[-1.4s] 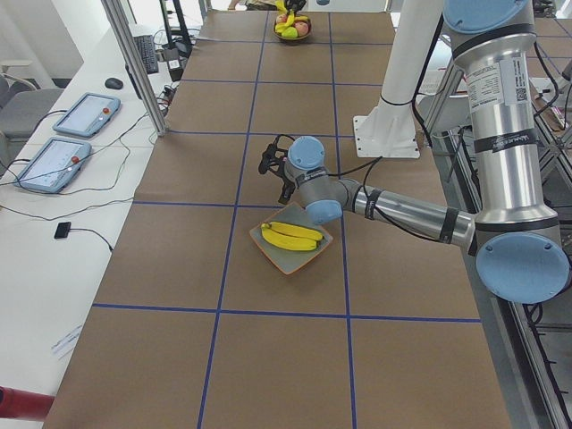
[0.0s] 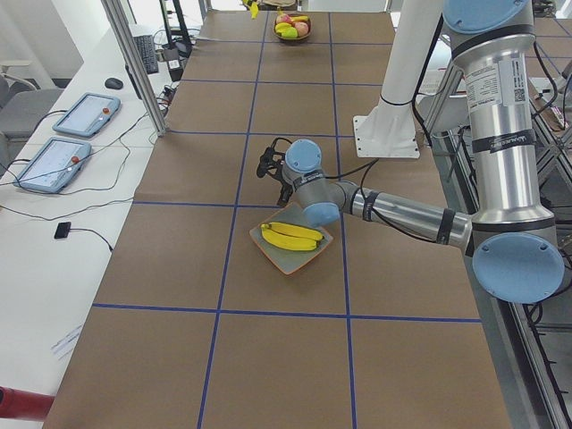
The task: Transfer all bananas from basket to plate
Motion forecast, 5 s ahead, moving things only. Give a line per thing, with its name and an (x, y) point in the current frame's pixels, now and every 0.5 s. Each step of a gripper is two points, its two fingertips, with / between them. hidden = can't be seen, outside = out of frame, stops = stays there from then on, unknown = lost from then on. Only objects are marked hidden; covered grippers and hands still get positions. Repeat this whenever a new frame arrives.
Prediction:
straight yellow banana: (252, 7) (248, 25) (244, 43) (243, 56) (248, 63) (252, 70) hidden hidden hidden hidden hidden
robot's left gripper: (282, 199)/(293, 175) (276, 186)/(288, 163) (263, 144)/(272, 120) (256, 118)/(258, 92) (256, 100)/(252, 74) (248, 92)/(242, 68) (245, 92)/(239, 68) (250, 93)/(244, 70) (253, 91)/(248, 70) stops
robot's right gripper: (248, 7)/(250, 8) (237, 24)/(238, 24) (242, 50)/(242, 49) (256, 68)/(256, 65) (263, 79)/(263, 75) (267, 85)/(267, 81) (268, 90)/(267, 85) (269, 91)/(268, 86) stops

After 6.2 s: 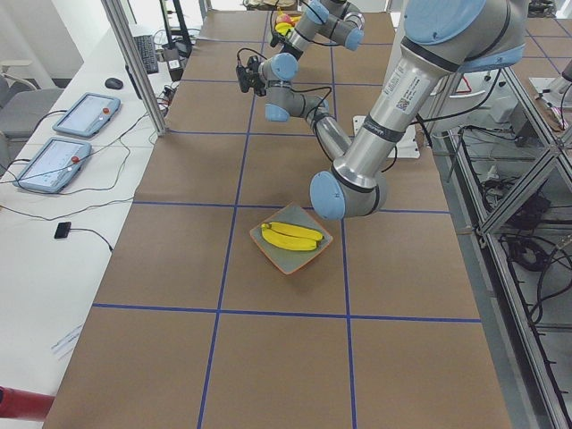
straight yellow banana: hidden hidden (287, 135) (289, 154) (294, 178) (300, 199) (303, 214) (299, 218) (296, 221) stops
robot's left gripper: (251, 85)/(249, 75) (250, 93)/(249, 83) (259, 114)/(257, 104) (272, 155)/(270, 146) (282, 180)/(280, 171) (288, 205)/(285, 198) (288, 221)/(286, 214) (286, 221)/(284, 208) (277, 202)/(277, 187) (277, 179)/(278, 162) (276, 172)/(278, 154)
robot's right gripper: (273, 90)/(270, 80) (260, 72)/(257, 63) (248, 49)/(244, 39) (246, 34)/(241, 24) (246, 32)/(241, 22) (245, 33)/(241, 23) (245, 34)/(240, 24) (245, 34)/(240, 24) (247, 37)/(242, 27) (250, 26)/(245, 16) (263, 8)/outside

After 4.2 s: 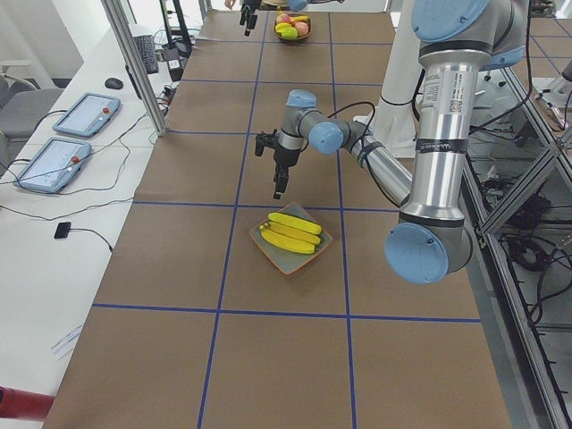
robot's left gripper: (276, 193)/(277, 177) (277, 174)/(279, 157) stops
robot's right gripper: (248, 35)/(244, 25) (254, 18)/(248, 8) (267, 3)/outside outside (275, 4)/outside (279, 9)/(278, 2) (281, 10)/(280, 5) (281, 12)/(280, 7) stops

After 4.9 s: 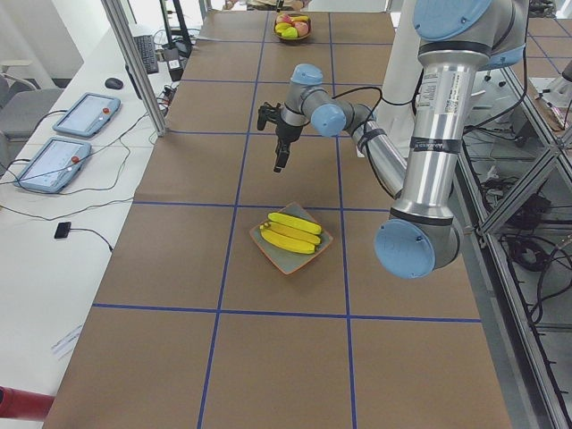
curved yellow banana: (299, 20) (295, 17) (290, 12) (282, 9) (271, 10) (260, 11) (254, 18) (253, 32) (252, 47) (261, 56) (268, 63)
robot's left gripper: (276, 172)/(278, 154) (276, 172)/(278, 154) (276, 172)/(278, 155) (276, 172)/(278, 155) (276, 172)/(278, 154) (276, 171)/(278, 153) (274, 164)/(276, 147) (267, 137)/(265, 118) (266, 109)/(266, 88) (276, 94)/(279, 72) (284, 88)/(287, 66)
robot's right gripper: (279, 13)/(278, 11) (277, 12)/(277, 10) (274, 8)/(274, 6) outside outside outside (236, 5)/(236, 4) (231, 22)/(233, 22) (240, 34)/(241, 34) (250, 41)/(250, 41) (259, 48)/(258, 49)

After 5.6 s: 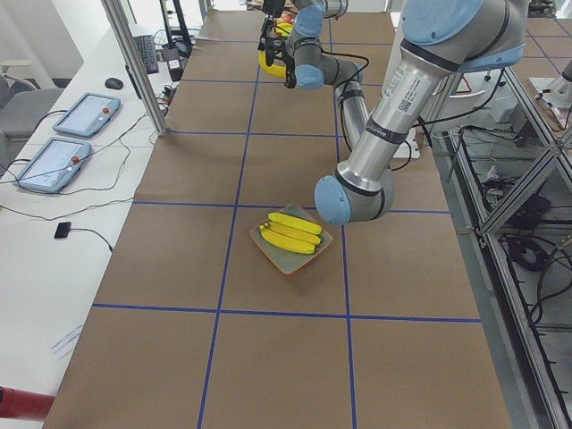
curved yellow banana: (273, 68) (273, 67) (273, 67) (273, 66) (273, 67) (273, 70) (273, 74) (273, 78) (277, 102) (281, 133) (284, 164)
robot's left gripper: (287, 86)/(285, 63) (291, 85)/(287, 62) (297, 83)/(294, 60) (298, 82)/(295, 61) (297, 80)/(295, 64) (297, 78)/(295, 68) (297, 78)/(295, 68) (296, 88)/(295, 78) (300, 116)/(299, 106) (296, 155)/(298, 146) (295, 192)/(301, 185)
robot's right gripper: (262, 50)/(261, 51) (261, 48)/(260, 49) (261, 47)/(260, 48) (261, 46)/(260, 47) (262, 47)/(261, 48) (263, 46)/(262, 47) (264, 38)/(260, 44) (254, 38)/(252, 42) (239, 40)/(238, 37) (236, 33)/(234, 28) (236, 24)/(233, 19)

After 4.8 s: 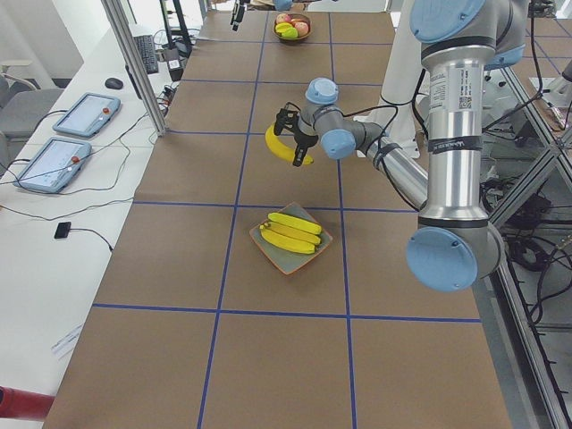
curved yellow banana: (283, 150) (285, 180) (287, 209) (289, 233) (288, 236) (288, 239) (288, 240) (288, 240) (288, 240) hidden hidden
robot's left gripper: (296, 175)/(300, 167) (293, 209)/(301, 204) (287, 237)/(296, 233) (285, 246)/(296, 242) (277, 245)/(299, 234) (265, 242)/(281, 220) (267, 272)/(272, 243) (270, 289)/(276, 257) (273, 296)/(279, 264) (278, 300)/(284, 268) (288, 305)/(293, 273)
robot's right gripper: (235, 30)/(233, 25) (240, 16)/(236, 10) (247, 10)/(243, 4) (248, 10)/(243, 3) (248, 10)/(243, 3) (249, 8)/(246, 2) (258, 4)/outside (270, 0)/outside stops

